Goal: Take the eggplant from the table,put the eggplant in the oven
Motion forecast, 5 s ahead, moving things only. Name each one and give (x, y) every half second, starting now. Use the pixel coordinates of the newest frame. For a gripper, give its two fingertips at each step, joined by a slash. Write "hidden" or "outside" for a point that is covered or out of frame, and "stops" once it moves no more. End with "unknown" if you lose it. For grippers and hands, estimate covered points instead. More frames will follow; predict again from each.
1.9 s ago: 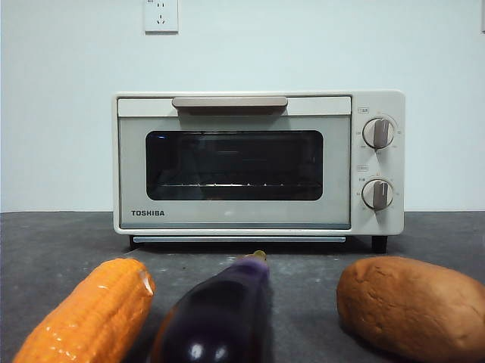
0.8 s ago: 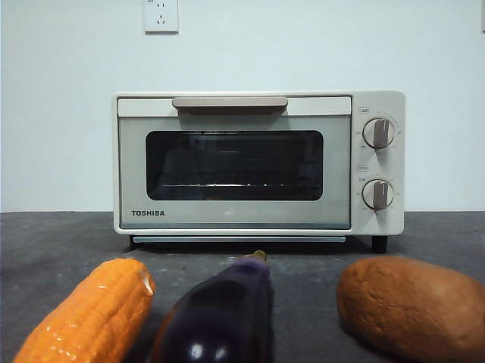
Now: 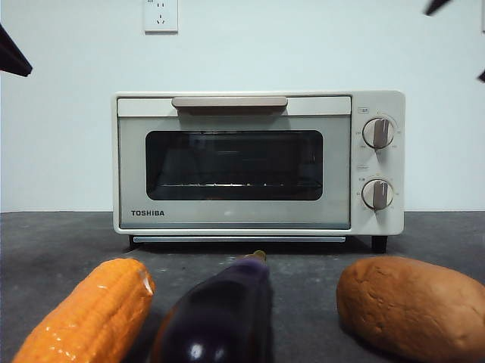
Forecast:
purple eggplant: (220, 316) (220, 316) (220, 316) (258, 278) (350, 112) hidden hidden hidden hidden (352, 56) (263, 134)
oven door with glass window: (234, 162) (234, 162) (234, 162) (234, 162) (234, 162) (234, 162) (233, 163) (230, 178) (228, 222) (227, 247) (227, 247)
left gripper: (28, 75)/(32, 69) (37, 74)/(41, 67) (40, 74)/(44, 67) (43, 78)/(47, 71) (108, 59)/(113, 53) (193, 75)/(198, 72) (214, 103)/(220, 102) (187, 112)/(195, 111) (123, 95)/(130, 92) (49, 126)/(54, 122) (2, 176)/(6, 171)
right gripper: (427, 13)/(479, 79) (280, 102)/(358, 155) (205, 247)/(303, 278) (192, 260)/(280, 271) outside outside outside outside outside outside (237, 139)/(231, 149)

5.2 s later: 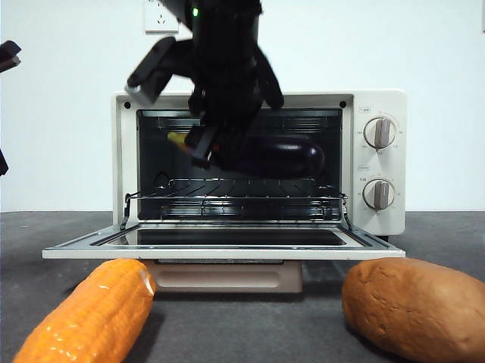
purple eggplant: (255, 155) (265, 170) (266, 172) (266, 172) (266, 172) (267, 172) (268, 168) (267, 159) (264, 166) stops
oven door with glass window: (227, 247) (227, 247) (227, 247) (227, 247) (227, 247) (228, 244) (232, 223) (236, 167) (237, 162) stops
left gripper: (3, 175)/(8, 169) (5, 183)/(10, 177) (16, 201)/(21, 195) (33, 232)/(39, 227) (52, 280)/(59, 273) (69, 282)/(75, 275) (85, 252)/(91, 246) (122, 163)/(127, 158) (119, 93)/(122, 89) (84, 69)/(89, 64) (36, 108)/(40, 100)
right gripper: (233, 160)/(227, 169) (234, 175)/(229, 188) (225, 166)/(216, 182) (221, 100)/(216, 110) outside outside outside outside outside (444, 160)/(452, 166) (471, 152)/(475, 159)

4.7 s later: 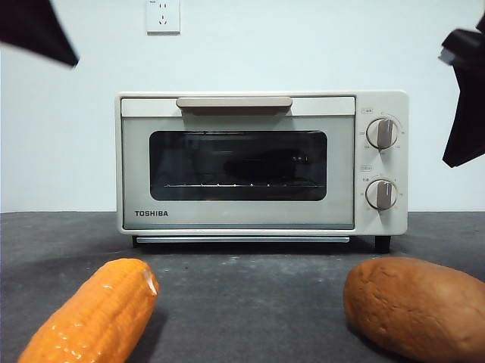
left gripper: (74, 66)/(78, 61) (20, 125)/(25, 116) outside outside outside outside outside outside outside outside outside
right gripper: (444, 160)/(452, 166) (483, 149)/(483, 156) (483, 142)/(483, 150) (483, 142)/(483, 150) (483, 142)/(483, 150) outside outside outside outside outside outside

